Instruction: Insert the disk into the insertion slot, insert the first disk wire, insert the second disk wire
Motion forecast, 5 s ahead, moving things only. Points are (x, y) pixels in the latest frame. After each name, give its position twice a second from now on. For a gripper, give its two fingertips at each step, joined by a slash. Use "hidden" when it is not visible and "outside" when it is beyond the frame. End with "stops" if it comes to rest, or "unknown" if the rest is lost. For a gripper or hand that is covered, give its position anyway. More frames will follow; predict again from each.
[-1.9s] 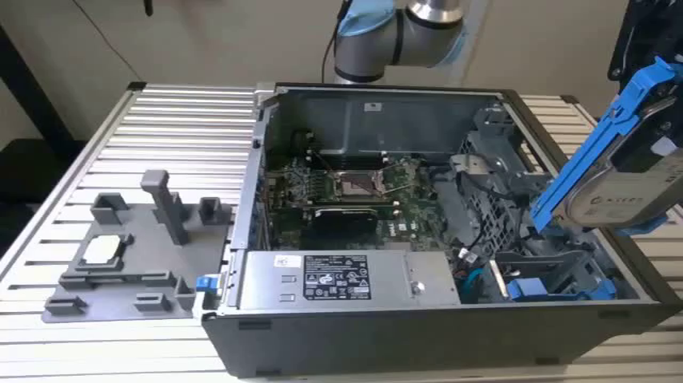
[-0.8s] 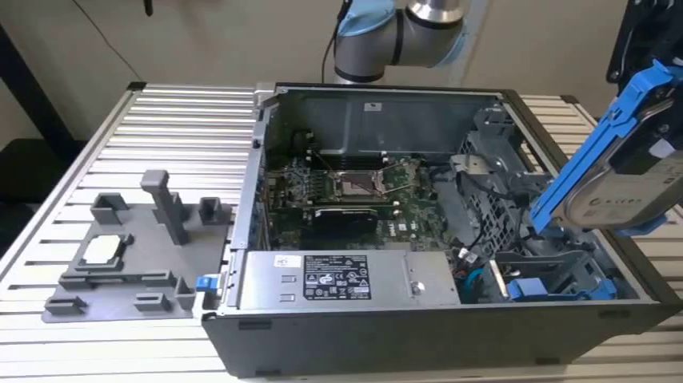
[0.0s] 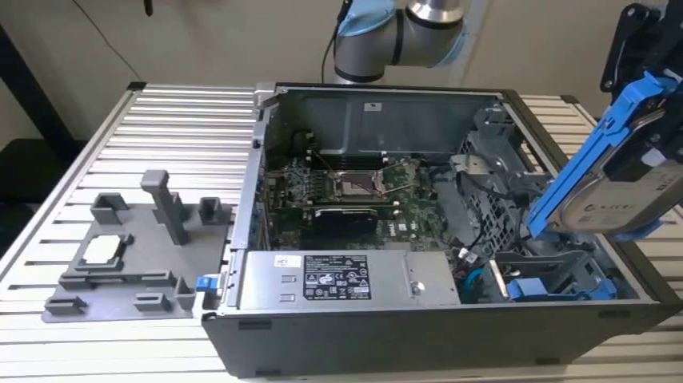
hard disk in blue caddy: (635, 167) (631, 173) (626, 179) (622, 185) (617, 190) (613, 195) (610, 199) (606, 203) (603, 206) (599, 210) (596, 213)
gripper: (600, 160)/(617, 180) (596, 166)/(613, 186) (591, 171)/(607, 192) (586, 177)/(602, 198) (582, 183)/(597, 203) (578, 188)/(592, 208) (573, 194)/(587, 214) (570, 198)/(584, 218) (568, 201)/(581, 221) (565, 204)/(579, 224) (562, 208)/(575, 228)

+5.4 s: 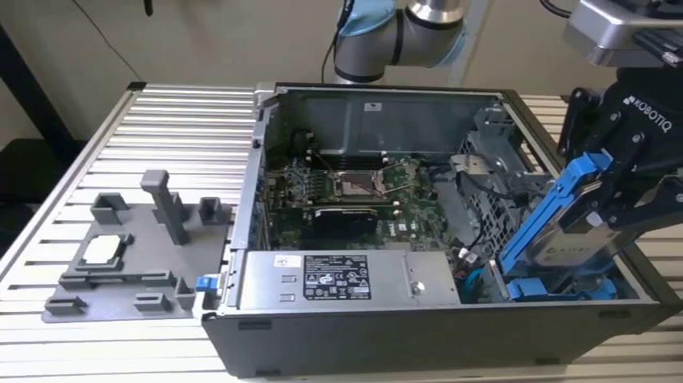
hard disk in blue caddy: (593, 216) (591, 218) (588, 220) (585, 223) (583, 227) (579, 232) (576, 237) (572, 241) (569, 244) stops
gripper: (559, 211)/(571, 231) (557, 213)/(569, 232) (555, 215)/(567, 234) (551, 218)/(563, 237) (547, 222)/(559, 241) (543, 226)/(554, 245) (539, 230)/(550, 249) (537, 234)/(547, 253) (534, 237)/(544, 256) stops

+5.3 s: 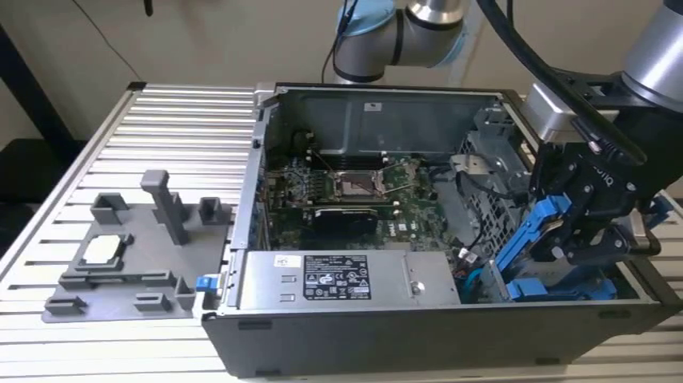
hard disk in blue caddy: (566, 248) (554, 269) (544, 285) stops
gripper: (531, 241)/(541, 259) (530, 237)/(543, 262) (532, 230)/(549, 261) (534, 227)/(551, 258) (537, 227)/(554, 258) (545, 227)/(563, 257) (552, 226)/(571, 257) (560, 226)/(579, 256) (566, 224)/(586, 254) (569, 224)/(590, 254) (574, 225)/(596, 254)

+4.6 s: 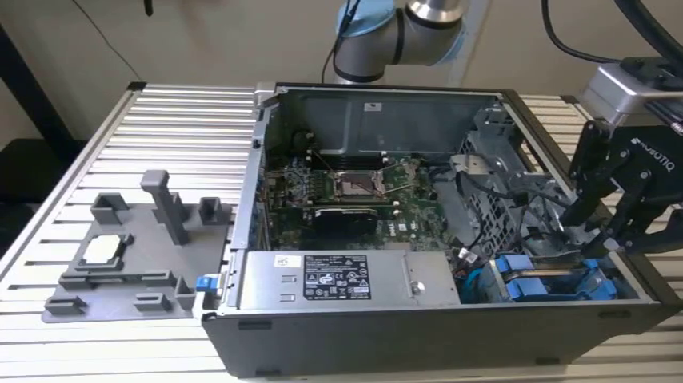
gripper: (570, 224)/(590, 254) (576, 225)/(598, 254) (583, 224)/(606, 253) (582, 219)/(604, 248) (580, 215)/(602, 243) (578, 210)/(600, 237) (580, 208)/(602, 235) (585, 207)/(608, 234) stops

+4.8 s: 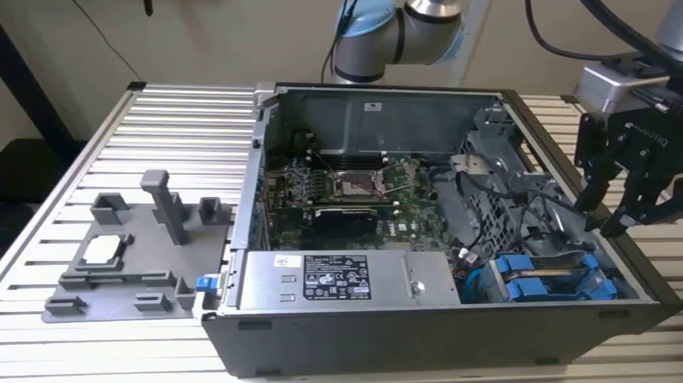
gripper: (584, 209)/(609, 233) (590, 215)/(607, 232) (591, 217)/(606, 231) (594, 220)/(602, 228) (595, 221)/(601, 227) (595, 221)/(601, 227) (596, 225)/(603, 231) (593, 229)/(599, 235) (588, 233)/(595, 239) (584, 237)/(591, 244) (582, 240)/(588, 247)

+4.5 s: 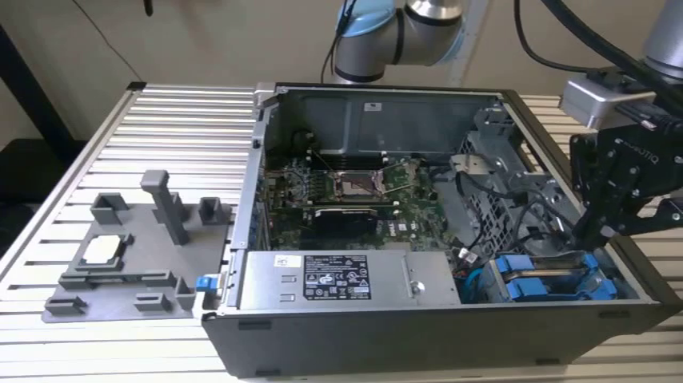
gripper: (584, 237)/(591, 244) (582, 240)/(588, 247) (580, 241)/(586, 248) (578, 240)/(584, 247) (573, 233)/(578, 239) (570, 229)/(575, 236) (568, 230)/(573, 237) (571, 231)/(576, 238) (573, 236)/(578, 243) stops

